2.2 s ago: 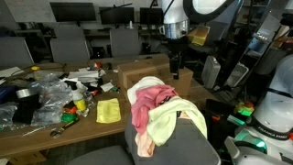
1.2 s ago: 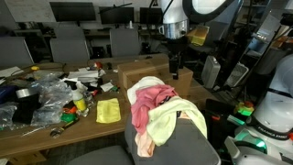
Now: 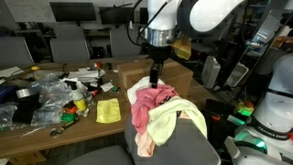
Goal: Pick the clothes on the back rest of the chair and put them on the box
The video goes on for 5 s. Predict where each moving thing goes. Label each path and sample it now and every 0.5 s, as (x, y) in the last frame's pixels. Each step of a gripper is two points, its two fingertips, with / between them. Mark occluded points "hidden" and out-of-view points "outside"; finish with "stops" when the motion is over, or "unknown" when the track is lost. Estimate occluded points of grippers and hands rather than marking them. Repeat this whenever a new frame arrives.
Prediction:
white cloth: (144, 88) (144, 88) (144, 88) (144, 88) (144, 88) (144, 88) (146, 87) (149, 83) (152, 80) (156, 74) (161, 65)
gripper: (159, 75)/(155, 87) (153, 73)/(148, 85) (150, 73)/(143, 84) (150, 71)/(142, 81) (151, 72)/(142, 82) (151, 74)/(142, 83) (148, 78)/(144, 82) (145, 78)/(145, 78) (148, 69)/(147, 70) (156, 57)/(156, 57) (162, 46)/(161, 47)

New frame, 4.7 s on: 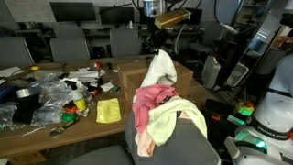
white cloth: (158, 72) (162, 62) (156, 59) (151, 57) (152, 71) stops
gripper: (159, 54)/(158, 54) (162, 43)/(161, 43) (158, 36)/(157, 36) (154, 36)/(153, 36) (160, 46)/(152, 49) (161, 55)/(149, 62) (161, 60)/(151, 69) (159, 65)/(154, 76) (154, 77)/(154, 86) (156, 84)/(159, 91) (156, 89)/(160, 96)

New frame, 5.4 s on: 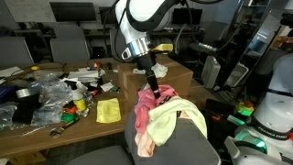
pink garment: (151, 104) (150, 103) (146, 97) (145, 85) (156, 71) (163, 64) (166, 62) (164, 61) (163, 66) (163, 71) (163, 71)
gripper: (156, 91)/(159, 97) (156, 94)/(157, 96) (150, 89)/(150, 90) (149, 75)/(148, 76) (154, 61)/(153, 62) (162, 53)/(160, 53) (165, 50)/(163, 50) (163, 46)/(161, 46) (165, 52)/(159, 53) (171, 56)/(158, 59) (173, 61)/(161, 66)

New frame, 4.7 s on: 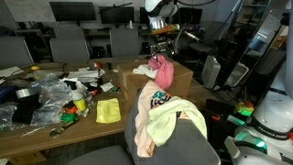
gripper: (172, 58)/(159, 62) (176, 65)/(164, 71) (180, 72)/(173, 81) (179, 79)/(179, 88) (174, 82)/(180, 88) (168, 86)/(173, 92) (165, 90)/(168, 96) (161, 92)/(161, 101) (166, 94)/(168, 104) (171, 95)/(177, 104) (170, 95)/(176, 104)

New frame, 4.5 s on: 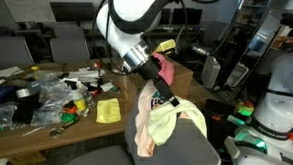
light green garment: (174, 119) (174, 119) (174, 119) (174, 119) (174, 119) (170, 115) (166, 111) (162, 107) (162, 95) (162, 82) (161, 69)
gripper: (171, 95)/(177, 104) (170, 95)/(176, 104) (169, 99)/(174, 108) (168, 101)/(173, 111) (167, 104)/(172, 113) (169, 108)/(171, 112) (160, 106)/(160, 108) (151, 94)/(151, 96) (148, 79)/(147, 80) (151, 62)/(149, 62) (156, 47)/(155, 47)

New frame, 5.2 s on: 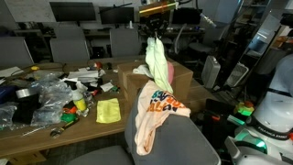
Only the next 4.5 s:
gripper: (158, 43)/(157, 43) (163, 36)/(161, 36) (165, 32)/(163, 32) (168, 32)/(167, 32) (167, 40)/(159, 42) (169, 43)/(156, 48) (166, 39)/(151, 46) (164, 49)/(150, 60) (162, 66)/(152, 79) (160, 74)/(156, 86)

